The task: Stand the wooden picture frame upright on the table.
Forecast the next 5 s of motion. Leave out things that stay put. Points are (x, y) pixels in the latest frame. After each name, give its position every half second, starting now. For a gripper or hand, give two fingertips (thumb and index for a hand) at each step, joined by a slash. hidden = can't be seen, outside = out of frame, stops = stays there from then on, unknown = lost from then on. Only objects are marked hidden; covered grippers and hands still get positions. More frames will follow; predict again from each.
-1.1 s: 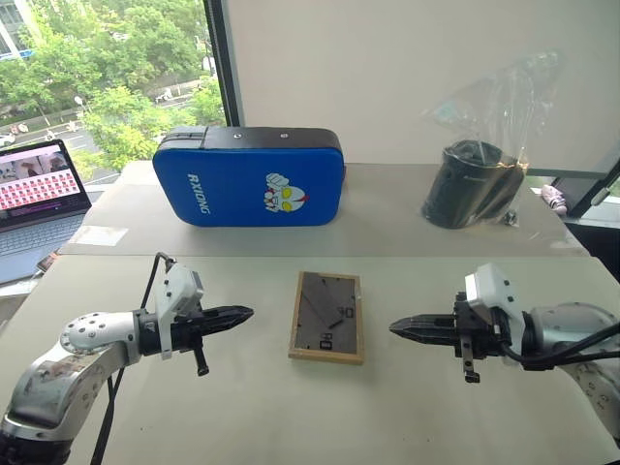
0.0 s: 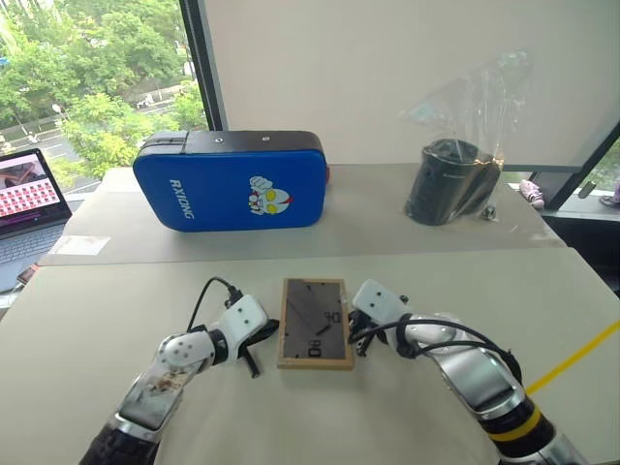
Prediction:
wooden picture frame: (315, 323) (308, 330) (309, 334) (307, 337) (309, 342) (315, 340) (314, 340) (313, 340) (315, 340) (314, 337) (312, 326)
left gripper: (278, 322)/(278, 325) (264, 320)/(261, 337) (258, 313)/(250, 346) (283, 316)/(275, 350) (290, 334)/(285, 357) (294, 339)/(290, 355) (295, 339)/(290, 355) (293, 340)/(289, 356) (295, 340)/(291, 357) (295, 337)/(290, 354) (291, 323)/(287, 344)
right gripper: (348, 318)/(349, 323) (342, 325)/(343, 330) (344, 331)/(345, 335) (341, 334)/(342, 338) (340, 334)/(341, 338) (347, 331)/(349, 336) (330, 286)/(318, 306) (303, 311)/(292, 333) (311, 300)/(307, 314) (382, 284)/(372, 320) (333, 296)/(341, 345)
human hand: outside outside outside (55, 284)/(75, 264) (49, 287)/(68, 268) (52, 281)/(70, 265) (50, 282)/(66, 266) (48, 284)/(64, 268) (50, 282)/(64, 265) (49, 282)/(61, 265) (36, 277)/(45, 263)

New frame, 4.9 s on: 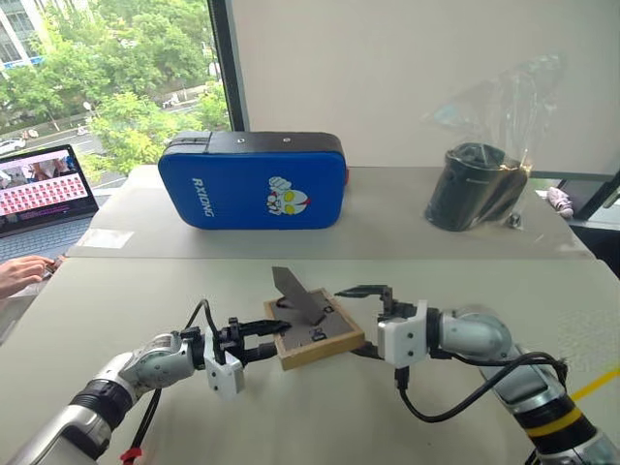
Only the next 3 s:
wooden picture frame: (313, 327) (310, 319) (310, 303) (353, 262) (334, 266) (340, 266) (343, 265)
left gripper: (292, 325)/(288, 346) (287, 316)/(284, 338) (263, 281)/(275, 323) (230, 302)/(257, 334) (240, 300)/(268, 333) (237, 300)/(267, 332) (221, 305)/(254, 328)
right gripper: (334, 294)/(343, 349) (328, 301)/(335, 330) (326, 289)/(329, 313) (373, 263)/(375, 268) (373, 275)/(362, 292) (399, 273)/(379, 290) (429, 280)/(397, 294)
human hand: (42, 279)/(54, 263) (12, 271)/(7, 263) outside outside outside outside outside

